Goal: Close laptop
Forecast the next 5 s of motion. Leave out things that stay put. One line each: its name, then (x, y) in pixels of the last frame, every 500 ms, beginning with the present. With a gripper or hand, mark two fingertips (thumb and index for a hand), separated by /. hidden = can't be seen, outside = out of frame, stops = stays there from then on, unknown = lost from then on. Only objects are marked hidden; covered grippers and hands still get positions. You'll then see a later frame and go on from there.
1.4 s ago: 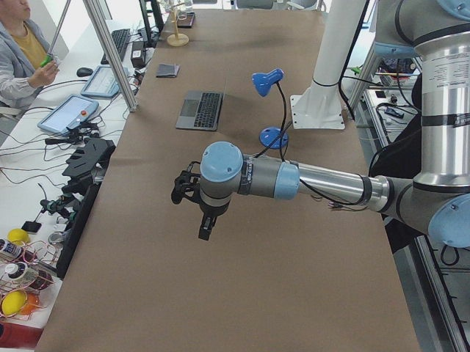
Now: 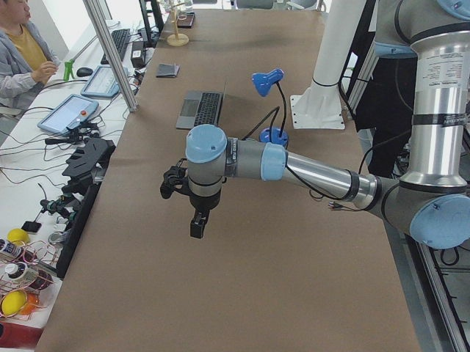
hand on the left: (51, 63)/(57, 66) (53, 68)/(59, 72) (49, 75)/(53, 79) (43, 82)/(47, 85) (38, 88)/(42, 92) (35, 93)/(37, 97) (32, 99)/(33, 103) (30, 101)/(31, 105) stops
robot's left gripper: (199, 235)/(209, 209) (200, 235)/(210, 209) (200, 229)/(209, 203) (203, 200)/(211, 175) (219, 140)/(222, 120) (233, 108)/(233, 98) (240, 99)/(240, 99) (240, 102)/(240, 102) (234, 103)/(234, 103) (227, 102)/(227, 102) (219, 101)/(219, 101)
robot's right gripper: (232, 5)/outside (232, 5)/outside (231, 6)/(229, 1) (232, 9)/(228, 5) (238, 28)/(236, 23) (245, 49)/(244, 46) (246, 63)/(246, 63) (244, 69)/(244, 69) (240, 69)/(240, 69) (235, 67)/(235, 67) (230, 67)/(230, 67)

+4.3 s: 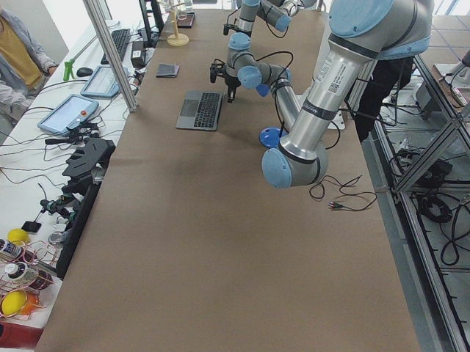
robot's left gripper: (230, 103)/(230, 103) (222, 101)/(222, 101) (212, 100)/(212, 100) (196, 103)/(196, 103) (186, 117)/(186, 117) (185, 125)/(185, 125) (178, 114)/(178, 114) (184, 150)/(186, 144) (191, 213)/(199, 191) (205, 240)/(214, 215) (206, 242)/(215, 217)
robot's right gripper: (237, 68)/(237, 68) (233, 67)/(233, 67) (222, 67)/(222, 67) (207, 72)/(207, 72) (197, 82)/(197, 82) (198, 89)/(198, 89) (193, 66)/(193, 66) (204, 27)/(204, 27) (222, 11)/(221, 8) (228, 6)/outside (228, 6)/outside

